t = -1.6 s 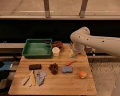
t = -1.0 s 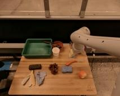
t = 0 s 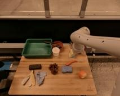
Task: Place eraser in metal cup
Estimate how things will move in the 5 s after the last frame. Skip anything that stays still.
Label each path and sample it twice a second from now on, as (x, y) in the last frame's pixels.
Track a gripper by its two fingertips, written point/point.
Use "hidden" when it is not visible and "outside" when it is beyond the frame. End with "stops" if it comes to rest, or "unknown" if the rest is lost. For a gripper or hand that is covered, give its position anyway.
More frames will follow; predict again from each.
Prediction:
robot's right gripper: (71, 57)/(84, 54) (71, 57)/(84, 54) (78, 57)/(91, 58) (82, 59)/(96, 62) (74, 58)/(86, 59) (62, 56)/(74, 55) (55, 55)/(66, 52) (55, 55)/(66, 52) (47, 57)/(57, 52) (36, 60)/(45, 54) (37, 61)/(46, 55)

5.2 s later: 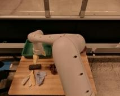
robot's right gripper: (37, 63)/(45, 56) (31, 66)/(38, 58) (30, 69)/(36, 61) (30, 69)/(36, 61) (31, 69)/(37, 61) (31, 70)/(37, 62) (31, 70)/(37, 62) (30, 71)/(36, 62) (28, 71)/(34, 63) (28, 72)/(34, 63) (29, 72)/(35, 63)

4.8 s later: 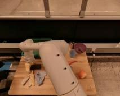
black eraser: (35, 67) (35, 67) (35, 68) (35, 67) (35, 64) (39, 55) (44, 47) (53, 41) (57, 40) (59, 40) (67, 36)
robot's right gripper: (29, 71)/(35, 63) (29, 71)/(35, 63) (31, 70)/(33, 66) (32, 68)/(32, 67) (32, 63)/(32, 63) (35, 54)/(35, 54) (42, 44)/(42, 43) (54, 36)/(55, 36) (56, 36)/(57, 36) (58, 35)/(59, 35) (67, 31)/(68, 30)

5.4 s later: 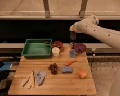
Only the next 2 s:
black eraser: (73, 35) (75, 35) (76, 37) (76, 39) (76, 39)
robot's right gripper: (75, 30)/(75, 30) (77, 31)/(77, 31) (78, 33)/(78, 34) (78, 35)/(79, 35) (78, 35)/(79, 36)

